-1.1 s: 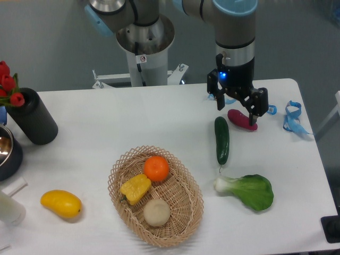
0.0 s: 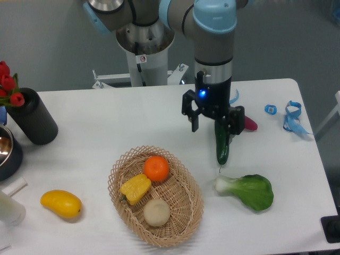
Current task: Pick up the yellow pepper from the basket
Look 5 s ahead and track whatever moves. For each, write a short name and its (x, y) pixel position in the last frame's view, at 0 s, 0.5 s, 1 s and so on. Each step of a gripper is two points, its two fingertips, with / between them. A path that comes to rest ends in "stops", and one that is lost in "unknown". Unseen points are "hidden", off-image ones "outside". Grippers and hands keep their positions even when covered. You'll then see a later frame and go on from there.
yellow bell pepper: (135, 189) (135, 189) (135, 189) (135, 189) (135, 189) (135, 189) (135, 189) (135, 189) (134, 189) (158, 188) (189, 187)
gripper: (230, 140)/(198, 129) (181, 171)/(150, 160) (164, 184)/(136, 170) (155, 189)/(134, 169) (148, 191)/(126, 173) (146, 192)/(123, 175) (146, 192)/(123, 175) (146, 194)/(124, 176) (140, 192)/(130, 184) (151, 191)/(141, 185) (201, 195)/(190, 190)

